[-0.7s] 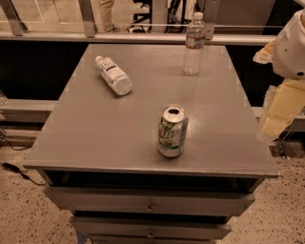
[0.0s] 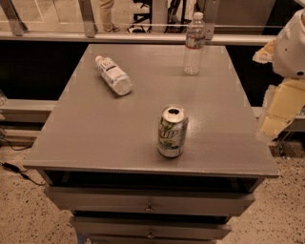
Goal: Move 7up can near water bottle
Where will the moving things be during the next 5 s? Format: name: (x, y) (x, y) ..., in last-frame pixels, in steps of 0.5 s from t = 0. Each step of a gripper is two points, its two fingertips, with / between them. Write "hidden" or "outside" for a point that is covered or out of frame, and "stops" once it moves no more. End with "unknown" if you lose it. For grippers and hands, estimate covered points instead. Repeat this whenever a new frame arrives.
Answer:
7up can: (173, 131) (173, 131) (173, 131) (173, 131) (173, 131) (176, 128) (187, 117) (198, 107) (209, 91) (218, 76) (219, 69)
robot gripper: (262, 138)/(254, 58) (238, 142)/(232, 68) (214, 147)/(209, 79) (194, 154)/(191, 89) (178, 154)/(178, 95) (171, 146)/(174, 96) (179, 131)/(185, 90) (187, 116)/(195, 83) (196, 98)/(207, 67) (203, 83)/(216, 51) (205, 74)/(218, 46)

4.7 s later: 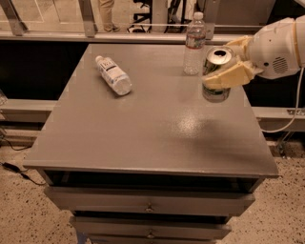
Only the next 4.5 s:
7up can: (218, 74) (220, 66) (223, 58) (223, 52) (220, 53) (221, 56) (220, 58) (218, 60) stops
robot gripper: (203, 81)/(216, 50) (206, 71)/(219, 44) (210, 61)/(222, 38) (211, 54)/(224, 35) (209, 53)/(222, 37) (210, 55)/(222, 40) (209, 57)/(221, 42) (209, 61)/(225, 44) (216, 67)/(239, 44) (223, 73)/(253, 45)

